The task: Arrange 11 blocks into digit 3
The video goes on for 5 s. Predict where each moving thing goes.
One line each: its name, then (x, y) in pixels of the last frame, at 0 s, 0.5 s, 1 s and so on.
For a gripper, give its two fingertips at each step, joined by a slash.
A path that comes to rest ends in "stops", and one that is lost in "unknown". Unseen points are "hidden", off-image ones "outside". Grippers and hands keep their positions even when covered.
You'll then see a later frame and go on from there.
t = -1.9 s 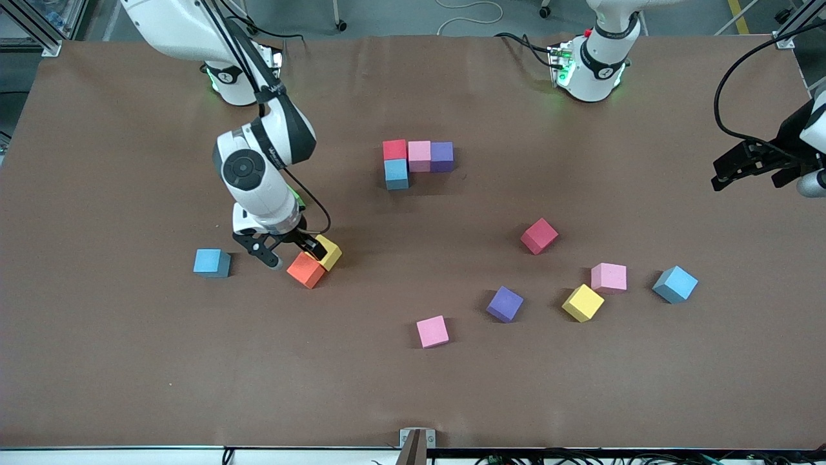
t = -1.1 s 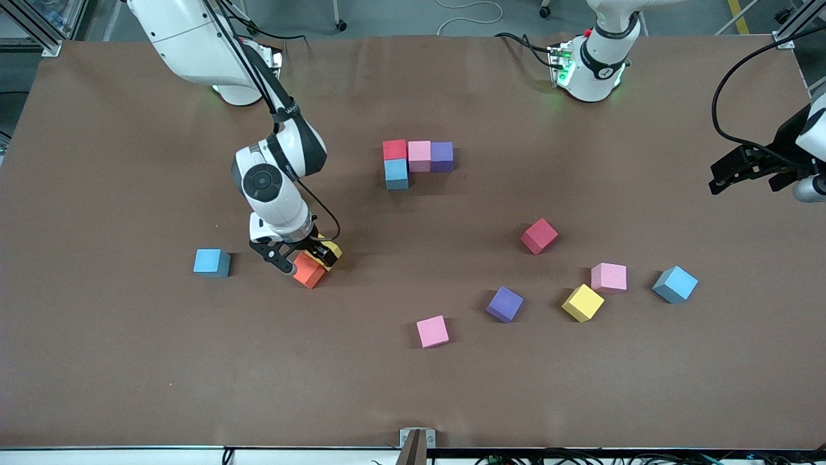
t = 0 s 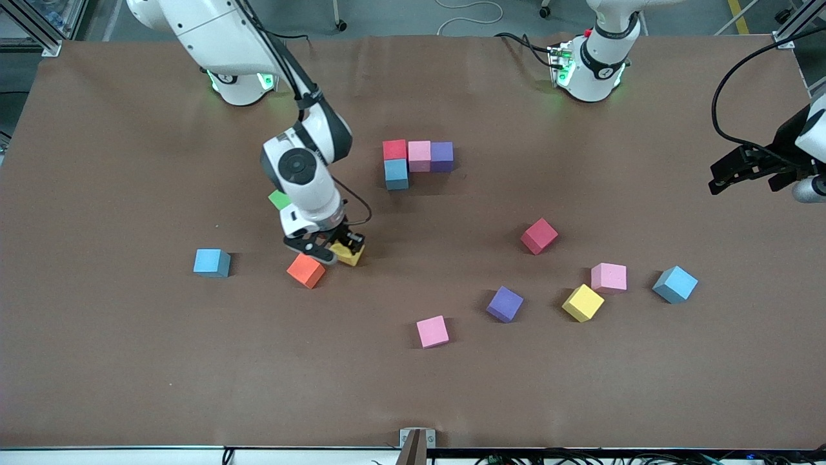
yellow block: (347, 251) (380, 231) (387, 222) (393, 214) (399, 204) (399, 198) stops
robot's right gripper: (336, 246)/(353, 252) (368, 229)/(387, 228) (375, 221)/(394, 219) (384, 214)/(402, 211) (389, 206)/(407, 203) (389, 199)/(407, 196) (389, 196)/(407, 194) (389, 196)/(407, 194) (389, 196)/(407, 194) (389, 196)/(407, 194) (379, 194)/(410, 190)

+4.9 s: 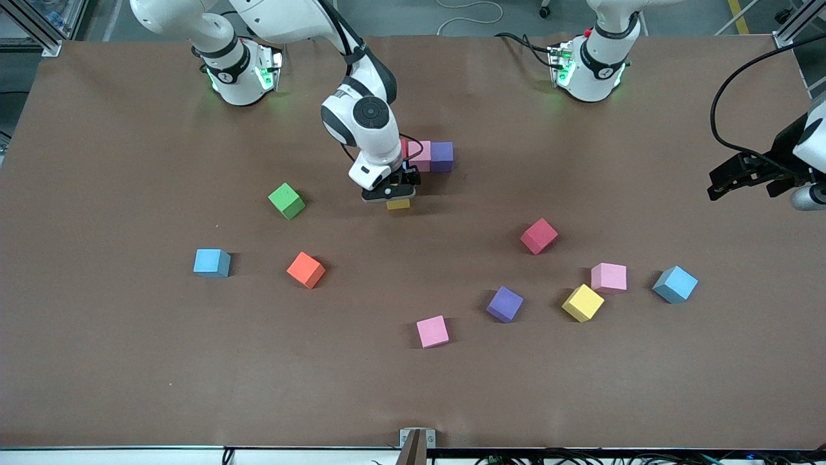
robot's left gripper: (712, 196)/(767, 193) (712, 197)/(767, 193) (713, 197)/(768, 193) (716, 200)/(771, 196) (730, 199)/(784, 194) (731, 198)/(786, 192) (725, 200)/(780, 195) (668, 240)/(717, 240) (607, 278)/(649, 274) (556, 306)/(590, 288) (526, 321)/(547, 293)
robot's right gripper: (378, 194)/(409, 190) (380, 192)/(412, 189) (353, 201)/(389, 202) (301, 231)/(335, 240) (258, 244)/(294, 252) (168, 242)/(209, 242) (95, 225)/(139, 220) (69, 188)/(118, 185) (22, 174)/(78, 171) (30, 170)/(84, 167) (35, 146)/(87, 144)

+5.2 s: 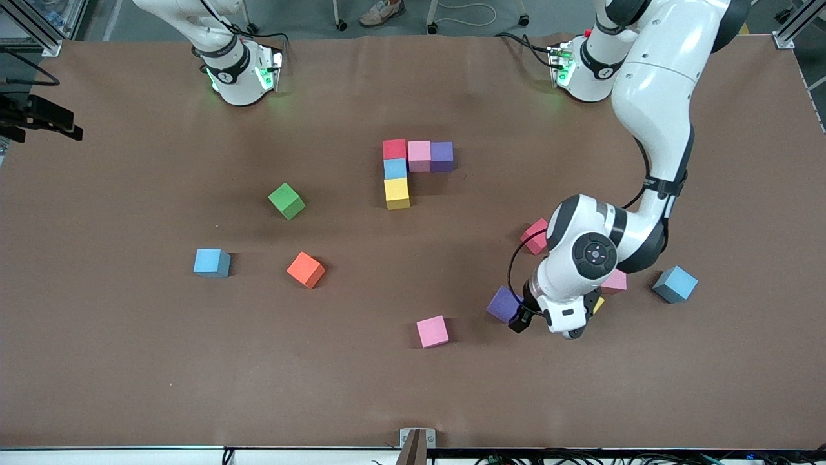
purple block: (505, 305) (505, 305) (505, 305) (504, 309) (498, 311) (485, 294) (472, 262) (452, 225) (444, 204) (438, 200) (433, 201)
robot's left gripper: (515, 323)/(532, 292) (502, 326)/(514, 294) (502, 322)/(512, 294) (503, 323)/(510, 302) (508, 328)/(508, 306) (488, 312)/(484, 290) (478, 274)/(474, 252) (455, 233)/(450, 214) (448, 210)/(443, 192) (445, 208)/(439, 190) (438, 209)/(432, 191)
robot's right gripper: (27, 137)/(80, 136) (22, 129)/(78, 127) (37, 132)/(91, 128) (33, 129)/(88, 125) (13, 126)/(72, 123) (8, 136)/(67, 133) (11, 134)/(70, 130) (15, 134)/(74, 130) (21, 133)/(77, 130) stops

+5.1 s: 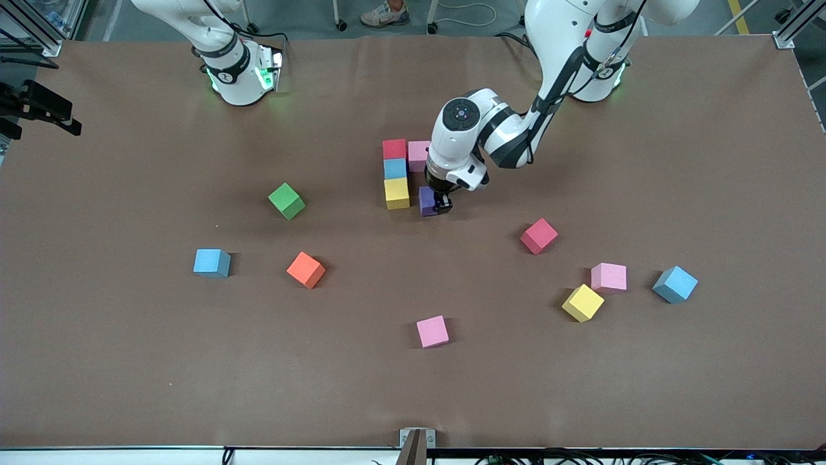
robot's left gripper: (436, 210)/(431, 192) (428, 211)/(423, 193) (425, 210)/(420, 193) (426, 210)/(421, 192) (425, 208)/(421, 190) (425, 206)/(421, 189) (424, 205)/(420, 188) (422, 205)/(419, 188) (421, 208)/(418, 189) (420, 222)/(417, 192) (425, 219)/(428, 186)

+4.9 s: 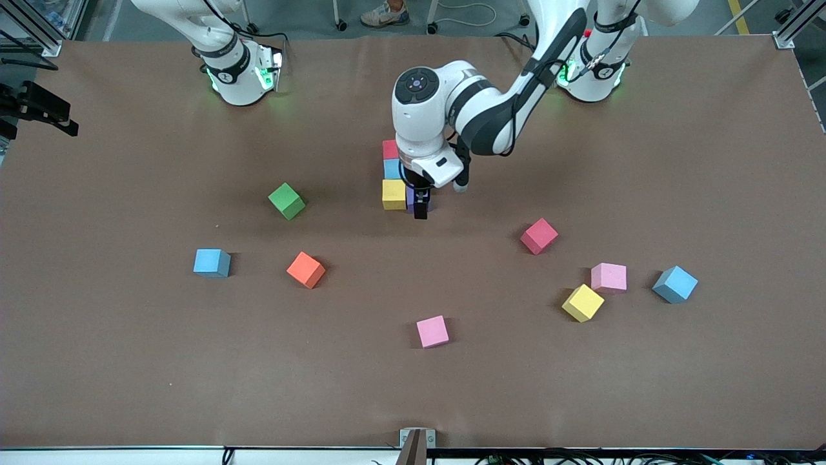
red block: (539, 236) (539, 236) (539, 236) (539, 236) (539, 237) (529, 236) (496, 230) (457, 207) (449, 199) stops
orange block: (306, 270) (306, 270) (306, 270) (306, 270) (306, 270) (306, 270) (306, 270) (306, 270) (317, 266) (352, 249) (376, 233)
robot's left gripper: (422, 217)/(424, 185) (472, 249)/(482, 214) (537, 264)/(559, 233) (547, 260)/(571, 236) (541, 254)/(565, 232) (529, 244)/(546, 227) (488, 239)/(498, 222) (455, 218)/(456, 199) (449, 208)/(446, 189) stops
robot's right gripper: (17, 134)/(75, 131) (16, 133)/(74, 131) (13, 134)/(71, 131) (20, 165)/(77, 163) (99, 238)/(144, 246) (210, 263)/(245, 281) (269, 266)/(297, 285) (285, 263)/(312, 281) (304, 263)/(321, 273) (341, 250)/(359, 252) (366, 236)/(385, 235)

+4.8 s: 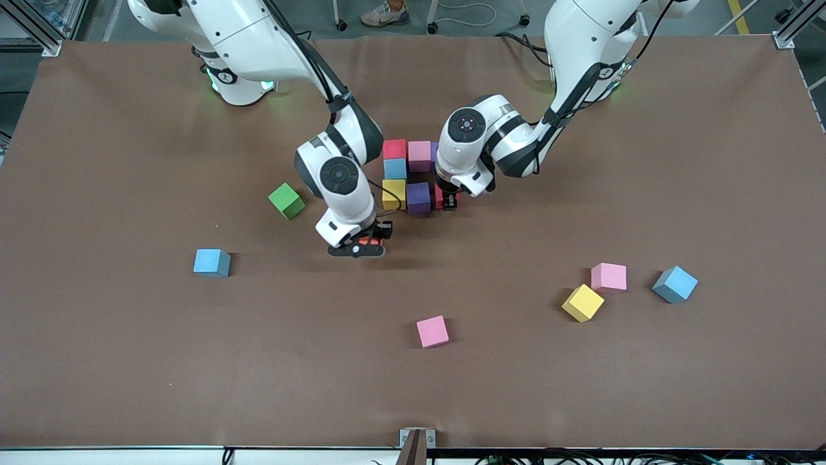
orange block: (370, 238) (385, 226) (392, 220) (396, 216) stops
robot's right gripper: (358, 241)/(377, 241) (373, 231)/(392, 229) (381, 226)/(399, 224) (385, 220)/(404, 218) (386, 216)/(404, 215) (386, 216)/(405, 215) (384, 216)/(407, 215) (381, 220)/(413, 217) (377, 230)/(410, 228) (334, 258)/(368, 263) (262, 248)/(294, 261)

